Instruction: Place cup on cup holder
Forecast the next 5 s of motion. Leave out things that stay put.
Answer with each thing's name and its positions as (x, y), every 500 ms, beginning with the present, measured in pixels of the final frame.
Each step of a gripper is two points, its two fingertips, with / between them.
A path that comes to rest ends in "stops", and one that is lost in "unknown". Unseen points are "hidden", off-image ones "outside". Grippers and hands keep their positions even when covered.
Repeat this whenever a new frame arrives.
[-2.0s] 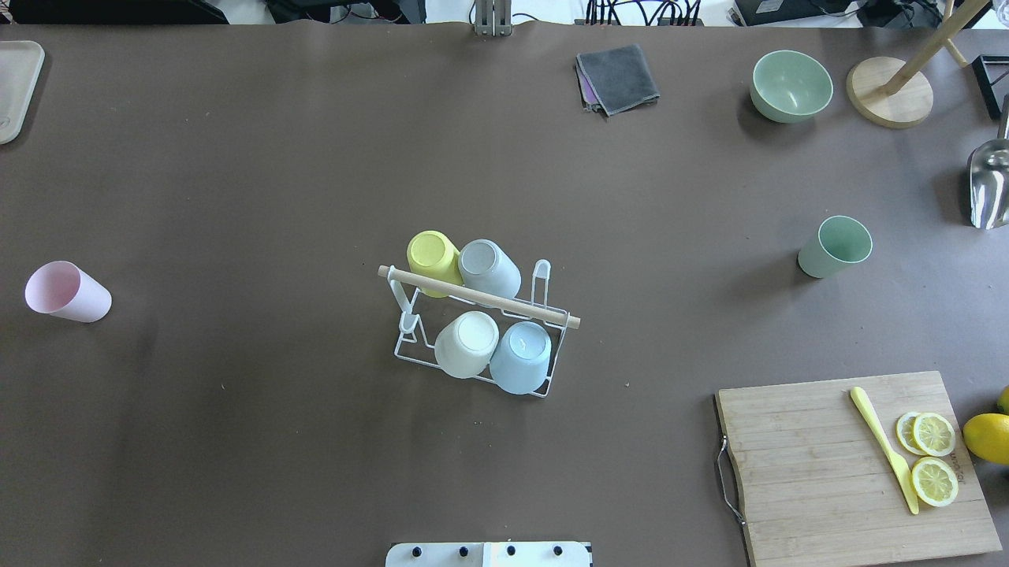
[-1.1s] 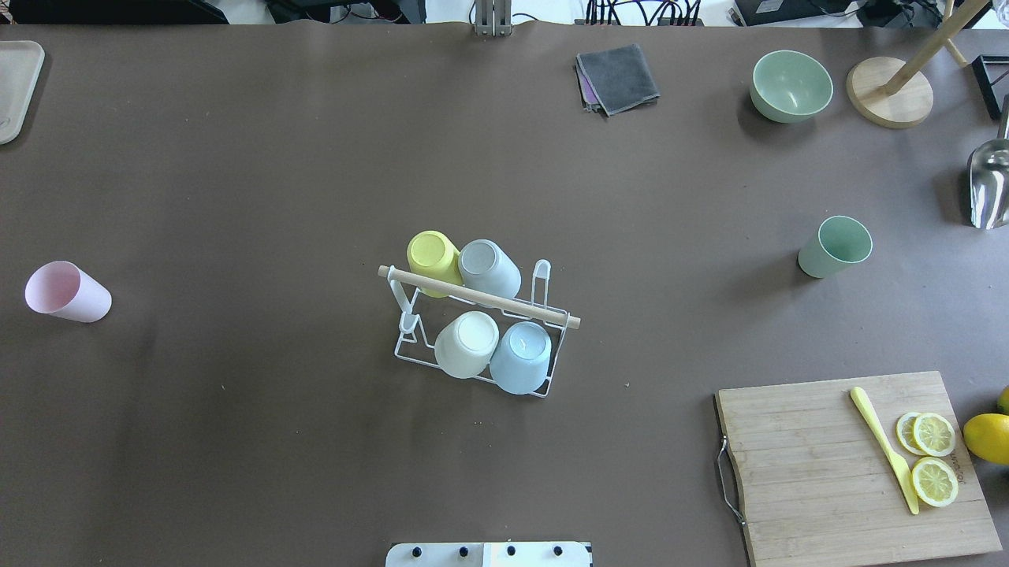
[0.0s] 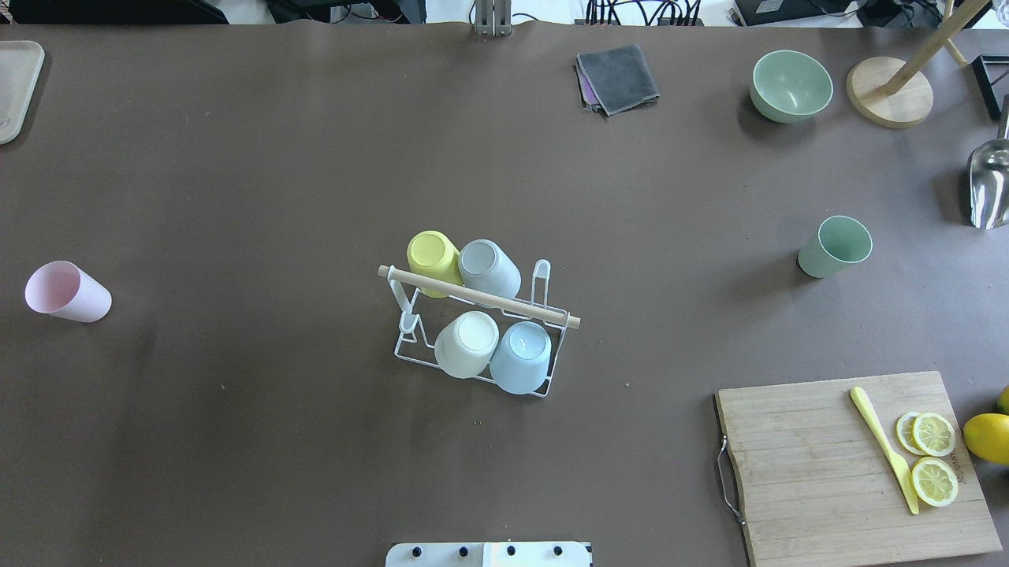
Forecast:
robot's right gripper: outside outside outside outside outside outside outside outside outside (930, 139)/(997, 142) (862, 142)/(924, 135)

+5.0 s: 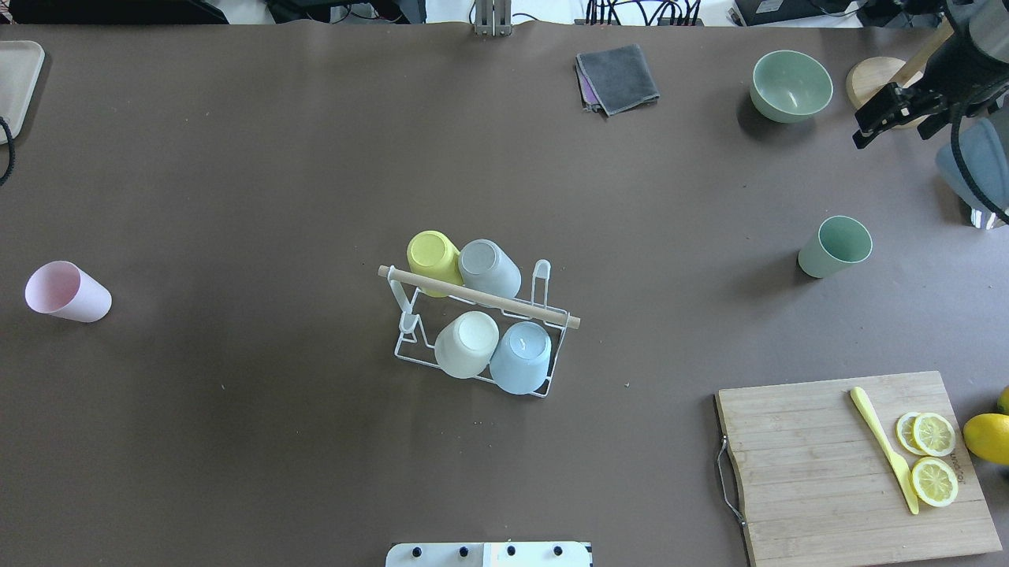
pink cup: (68, 291) (68, 291) (68, 291) (68, 291) (68, 291) (68, 291) (68, 291) hidden (68, 291) (63, 286) (85, 258)
robot's left gripper: outside outside outside/(9, 226) (30, 232)/(71, 259) (52, 251)/(94, 282) (48, 233)/(85, 271) (50, 251)/(88, 287) (54, 268)/(90, 303) (44, 270)/(76, 305) (41, 275)/(66, 303) (33, 237)/(60, 264)
robot's right gripper: (860, 144)/(921, 135) (833, 169)/(885, 149) (817, 169)/(867, 149) (798, 177)/(847, 156) (804, 206)/(848, 182) (797, 226)/(841, 202) (791, 239)/(834, 215) (789, 248)/(831, 224) (799, 253)/(840, 227) (801, 266)/(841, 239) (800, 277)/(840, 250)

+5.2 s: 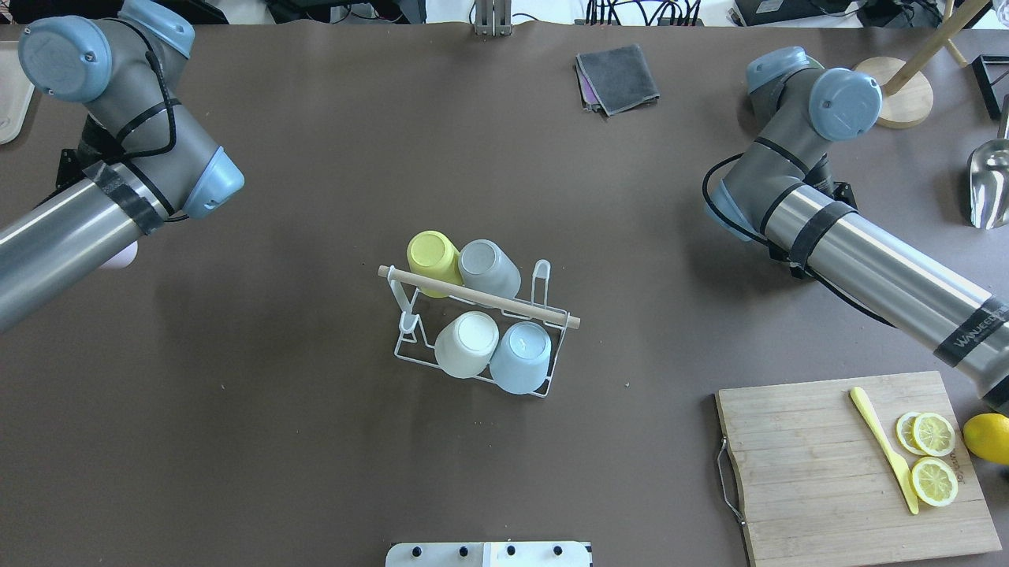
pink cup: (96, 246) (139, 235) (188, 232) (231, 235) (267, 261) (303, 287) (329, 313) (364, 313) (387, 312) (399, 315) (401, 313)
green cup: hidden hidden hidden hidden hidden (859, 99) (840, 60) (780, 25) (678, 49) (622, 109) (591, 153)
robot's left gripper: (70, 227)/(97, 254) (122, 216)/(148, 242) (163, 220)/(190, 250) (213, 228)/(237, 261) (255, 233)/(281, 272) (290, 280)/(325, 313) (312, 309)/(350, 338) (346, 309)/(385, 338) (369, 309)/(409, 337) (380, 310)/(419, 338) (380, 307)/(420, 335)
robot's right gripper: (801, 278)/(841, 251) (806, 276)/(846, 248) (823, 255)/(855, 235) (833, 214)/(866, 193) (789, 172)/(822, 150) (812, 112)/(851, 90) (795, 70)/(836, 49) (728, 27)/(770, 8) (630, 55)/(671, 31) (587, 116)/(626, 89) (561, 146)/(596, 118)

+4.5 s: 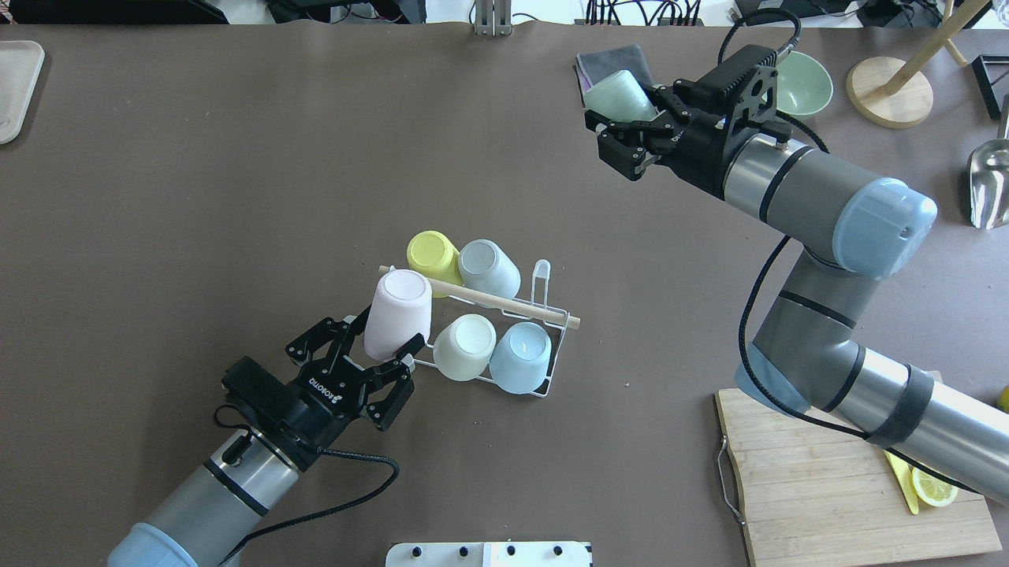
green cup: (623, 107) (592, 151) (562, 195) (543, 221) (534, 236) (532, 248) (536, 255) (541, 273) (542, 280) stops
robot's left gripper: (380, 310)/(419, 338) (380, 307)/(420, 335) (382, 308)/(421, 335) (381, 308)/(422, 337) (370, 307)/(424, 345) (338, 292)/(394, 332) (283, 304)/(336, 348) (252, 306)/(300, 337) (121, 241)/(177, 251) outside/(21, 210) outside
robot's right gripper: (587, 115)/(626, 88) (563, 145)/(597, 117) (530, 198)/(562, 169) (508, 224)/(541, 196) (500, 246)/(532, 217) (500, 259)/(531, 228) (505, 264)/(535, 231) (510, 261)/(542, 227) (510, 251)/(554, 208) (503, 183)/(558, 141) (545, 130)/(607, 99)

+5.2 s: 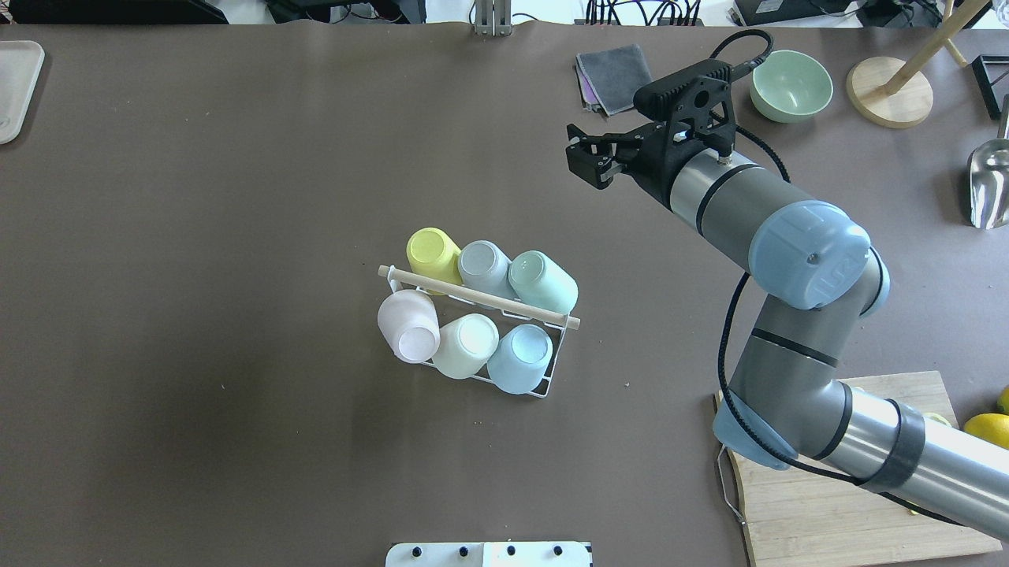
robot's right gripper: (570, 130)/(633, 102) (669, 132)/(737, 116) (837, 147)/(918, 144) (918, 224)/(1000, 215) outside outside outside outside outside outside outside

